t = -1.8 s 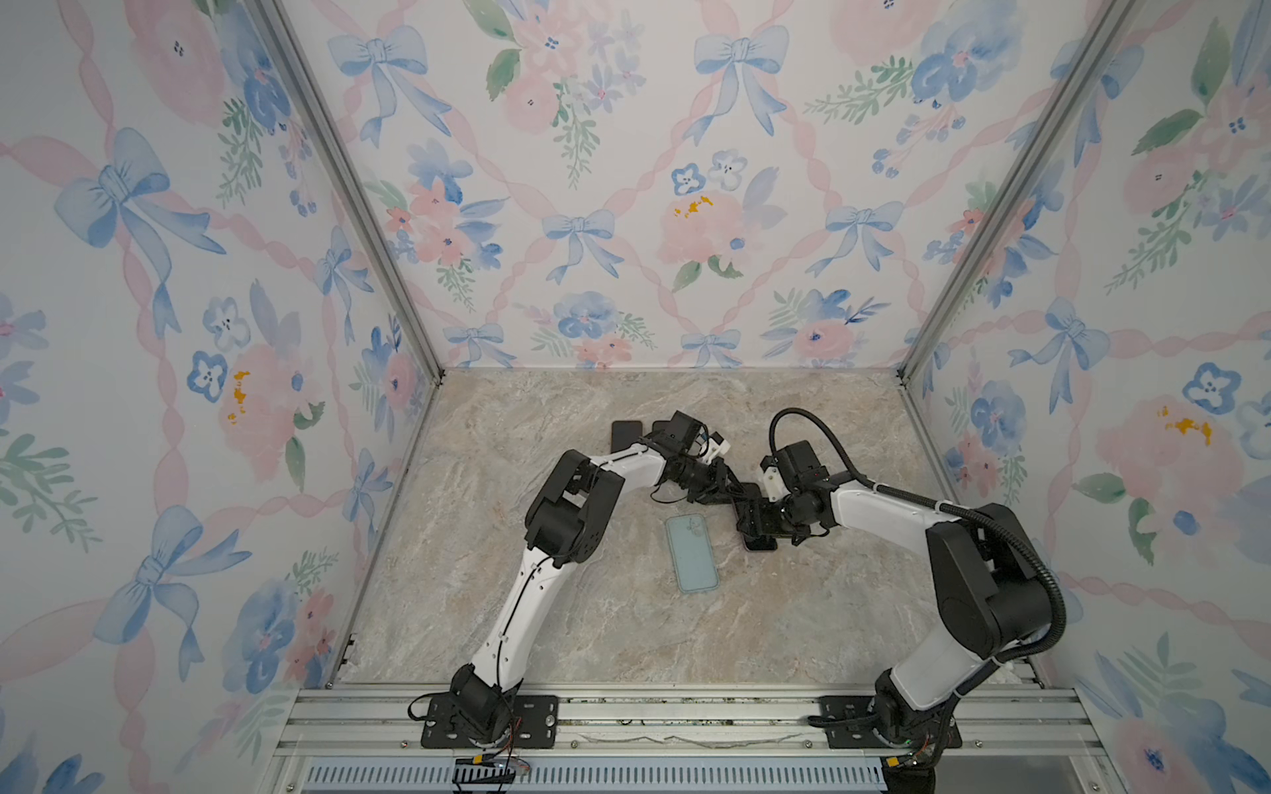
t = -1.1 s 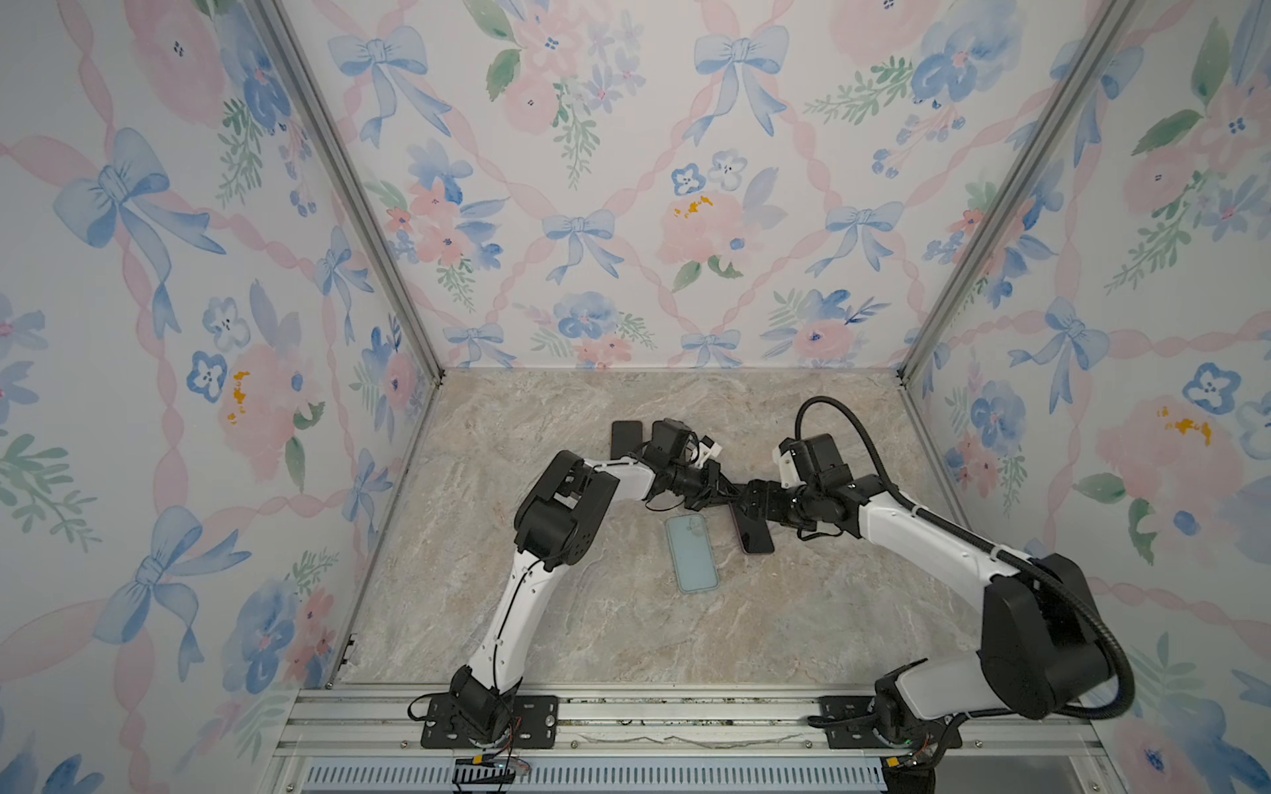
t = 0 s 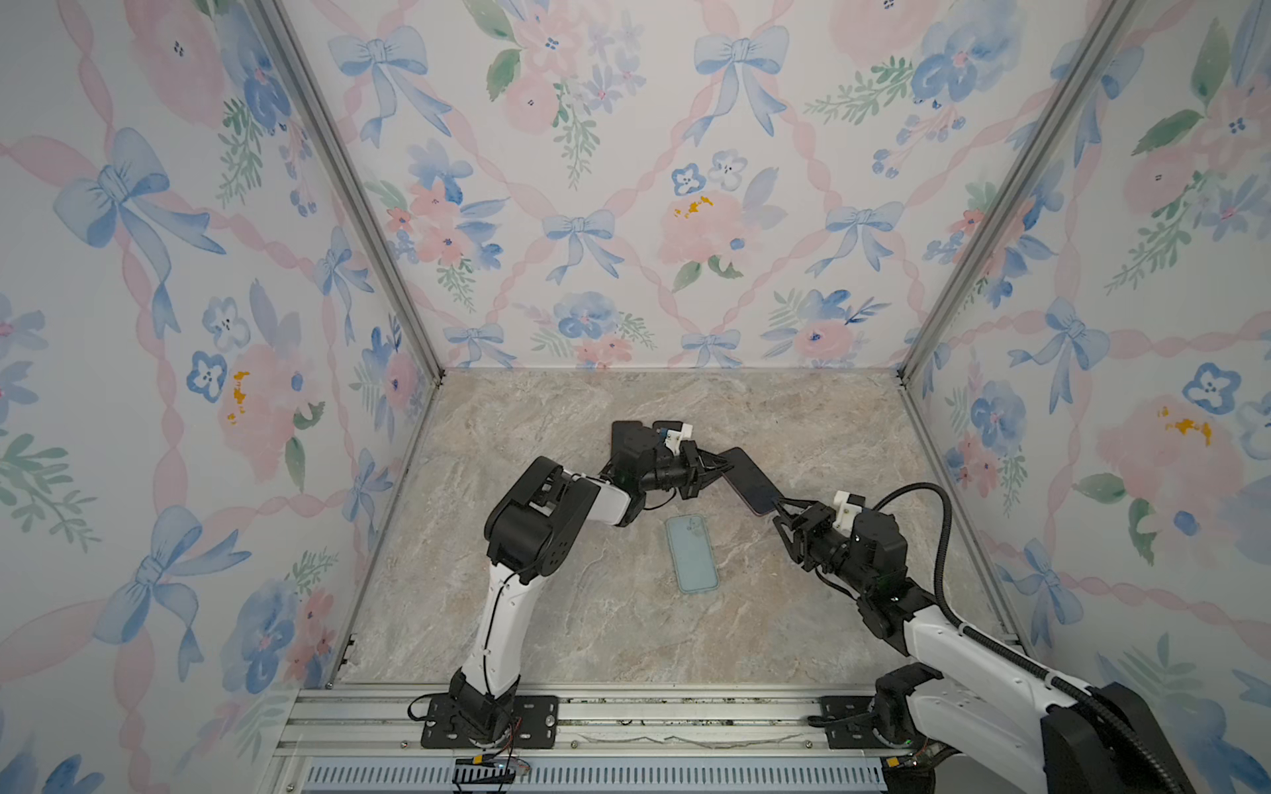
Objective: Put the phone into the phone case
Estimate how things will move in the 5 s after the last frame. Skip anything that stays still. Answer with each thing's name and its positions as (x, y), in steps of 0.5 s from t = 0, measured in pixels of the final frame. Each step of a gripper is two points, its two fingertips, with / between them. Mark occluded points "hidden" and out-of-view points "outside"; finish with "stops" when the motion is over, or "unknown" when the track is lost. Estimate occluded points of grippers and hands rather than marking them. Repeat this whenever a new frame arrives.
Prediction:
black phone: (751, 480) (755, 478) (757, 483) (757, 491) (753, 508) (754, 510) (754, 511) (751, 514) (738, 518) (708, 536) (688, 553)
robot's left gripper: (733, 466)/(733, 465) (735, 464)/(735, 463) (736, 466)/(737, 464) (714, 484)/(721, 474) (678, 486)/(697, 488) (672, 500)/(690, 510) (678, 510)/(693, 519) (682, 517)/(687, 520) (655, 542)/(656, 542) (631, 565)/(632, 565) (620, 545)/(636, 541)
robot's right gripper: (775, 499)/(776, 518) (773, 497)/(773, 510) (772, 496)/(772, 501) (778, 502)/(778, 505) (772, 514)/(773, 516) (773, 518)/(775, 520) (775, 518)/(777, 520) (776, 520)/(777, 522) (762, 518)/(763, 520) (730, 540)/(731, 542) (713, 547)/(715, 549)

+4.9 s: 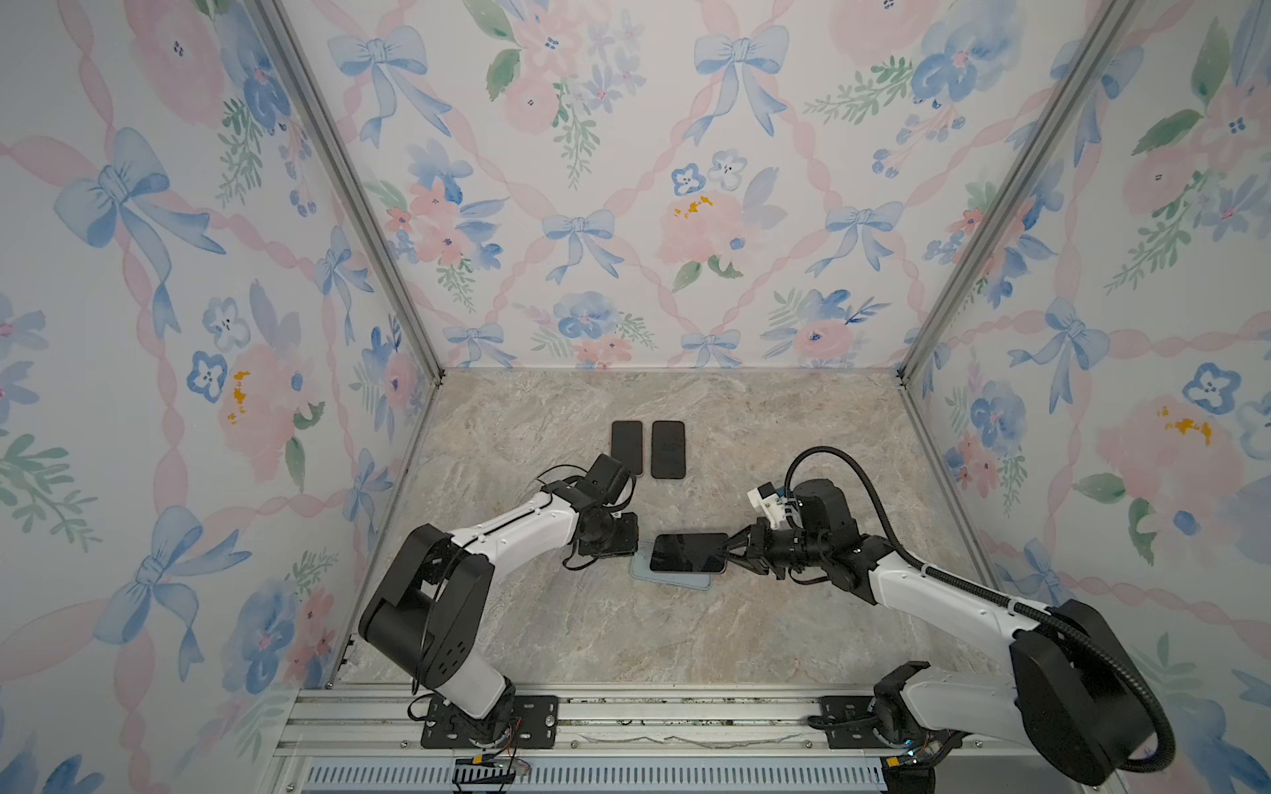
robot's left gripper: (622, 549)/(636, 548) (631, 546)/(648, 541) (632, 556)/(650, 550) (634, 558)/(650, 552) (633, 559)/(649, 553) (631, 559)/(648, 553) (636, 563)/(652, 558) (637, 567)/(653, 561) (635, 571)/(650, 566) stops
robot's right gripper: (716, 549)/(717, 551) (708, 553)/(709, 555) (708, 552)/(709, 554) (702, 553)/(703, 554) (697, 553)/(699, 555) (695, 554)/(696, 556) (698, 569)/(706, 575) (694, 561)/(716, 569) (706, 567)/(730, 569) (707, 571)/(727, 572) (707, 581)/(718, 581)

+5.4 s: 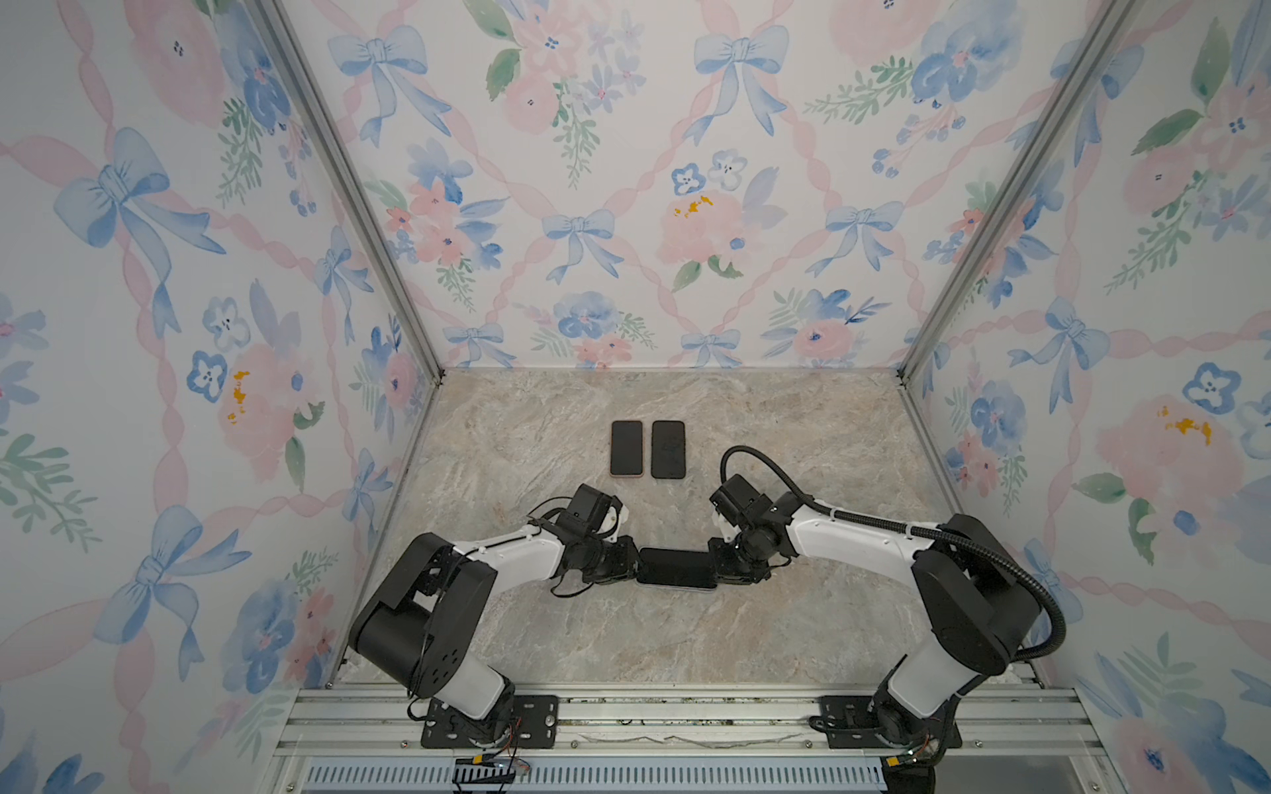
robot's left gripper: (637, 574)/(648, 571) (638, 574)/(651, 570) (627, 576)/(645, 571) (625, 599)/(653, 591) (647, 606)/(673, 598) (653, 590)/(672, 583) (620, 557)/(642, 552) (638, 549)/(651, 547) (646, 553)/(650, 553) (637, 566)/(652, 566) (641, 573)/(647, 573)
robot's right gripper: (710, 581)/(716, 581) (708, 581)/(714, 582) (707, 569)/(726, 568) (695, 553)/(720, 546) (690, 551)/(717, 544) (689, 556)/(712, 549) (704, 551)/(733, 551) (698, 564)/(727, 570) (694, 572)/(723, 577) stops

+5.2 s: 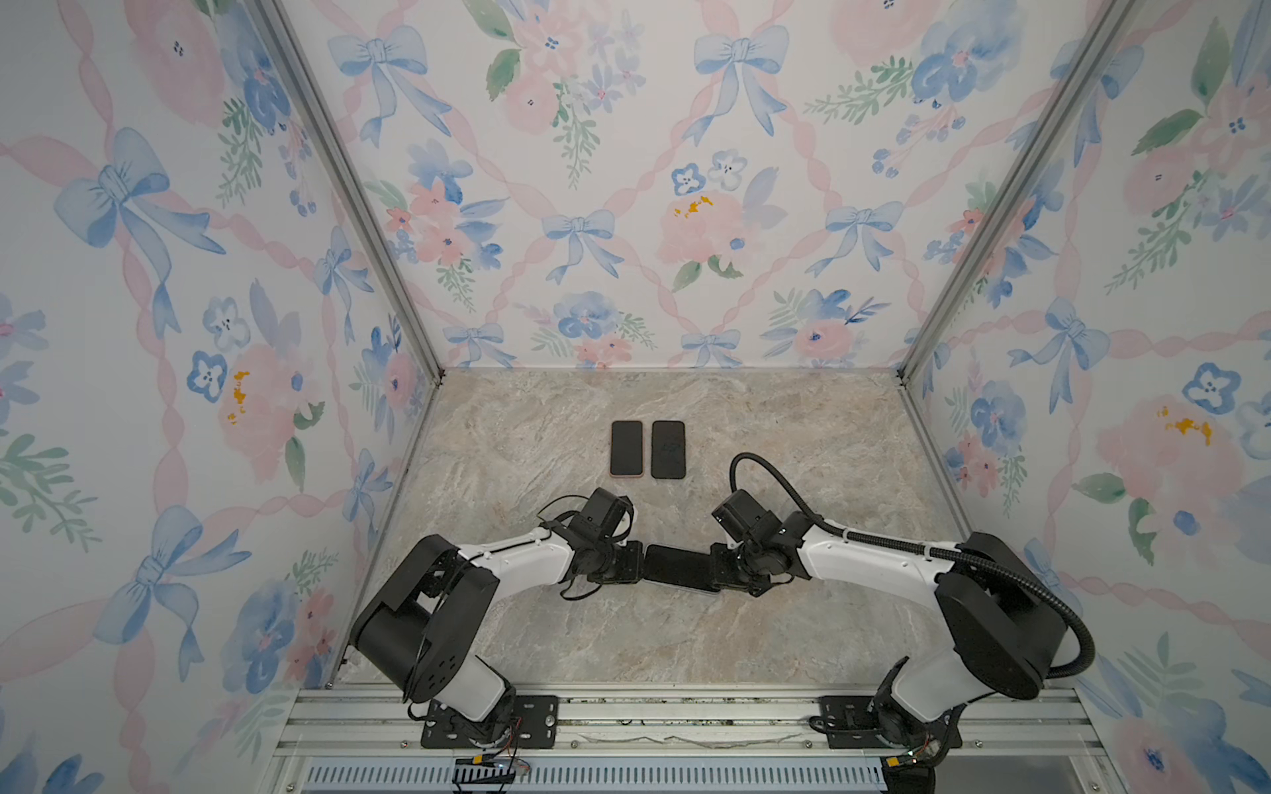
robot's left gripper: (640, 573)/(647, 573) (641, 574)/(648, 573) (626, 579)/(651, 577) (649, 600)/(680, 597) (665, 592)/(690, 590) (676, 579)/(690, 578) (670, 581)/(687, 577) (672, 596)/(688, 591) stops
robot's right gripper: (705, 579)/(722, 581) (708, 581)/(718, 583) (712, 574)/(733, 574) (700, 560)/(723, 553) (691, 566)/(710, 560) (701, 582)/(716, 579) (698, 569)/(719, 574) (702, 581)/(723, 589) stops

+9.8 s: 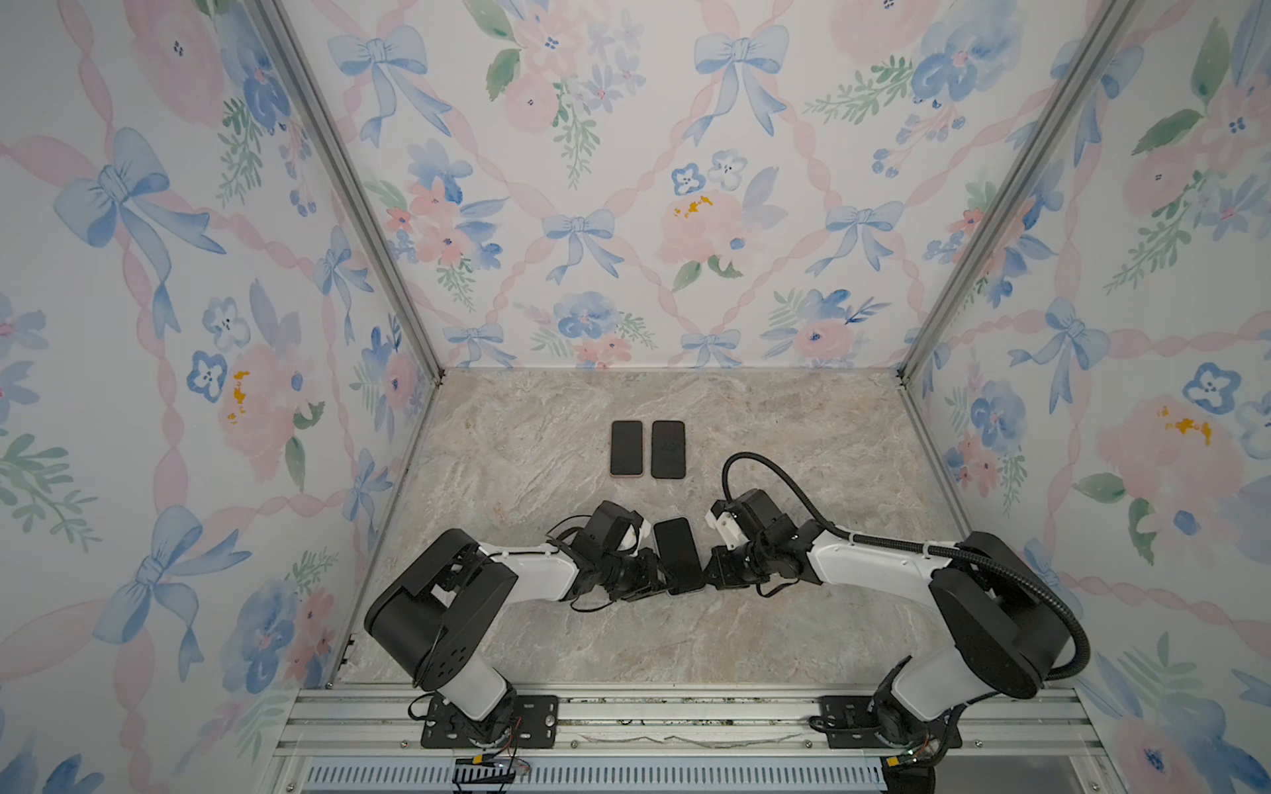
robot's left gripper: (666, 589)/(677, 584) (666, 589)/(677, 585) (660, 589)/(674, 584) (662, 587)/(676, 581) (662, 587)/(676, 581) (655, 578)/(670, 571) (654, 548)/(669, 540) (658, 549)/(672, 542) (659, 548)/(673, 542) (634, 546)/(654, 539) (610, 565)/(630, 558)
robot's right gripper: (702, 580)/(704, 579) (702, 580)/(704, 580) (713, 578)/(722, 578) (700, 582)/(712, 581) (699, 581)/(705, 581) (699, 576)/(709, 576) (687, 540)/(702, 541) (684, 540)/(695, 541) (687, 539)/(693, 539) (671, 527)/(703, 524) (657, 541)/(704, 527)

